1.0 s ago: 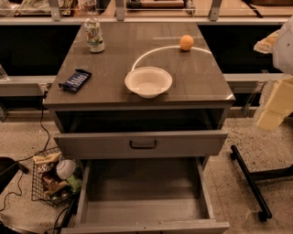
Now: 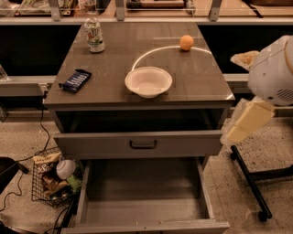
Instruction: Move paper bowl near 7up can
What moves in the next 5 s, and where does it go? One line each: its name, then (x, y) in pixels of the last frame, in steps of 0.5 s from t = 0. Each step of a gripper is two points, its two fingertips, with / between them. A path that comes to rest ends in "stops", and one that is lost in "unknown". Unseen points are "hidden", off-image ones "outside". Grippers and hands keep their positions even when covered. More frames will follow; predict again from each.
robot gripper with yellow fingers: (231, 59)/(224, 142) (212, 56)/(196, 134) (207, 46)/(186, 123) (205, 41)/(183, 117) (197, 37)/(176, 110) (182, 38)/(170, 107) (171, 40)/(168, 106) (163, 44)/(165, 106) (157, 51)/(162, 105) (154, 67)/(156, 93) (153, 72)/(155, 90)

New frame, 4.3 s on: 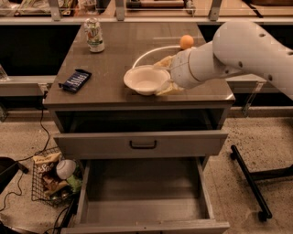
white paper bowl: (147, 80) (147, 77) (148, 75) (148, 70) (150, 59) (150, 47) (143, 37) (136, 31) (128, 32) (122, 35) (119, 40)
robot gripper with yellow fingers: (154, 65)/(156, 94) (153, 70)/(156, 91) (153, 75)/(155, 88) (153, 75)/(155, 82) (156, 62)/(159, 71) (156, 50)/(159, 59) (149, 41)/(152, 49) (142, 35)/(145, 42) (134, 35)/(136, 42) (128, 38)/(131, 44) (125, 42)/(128, 48)

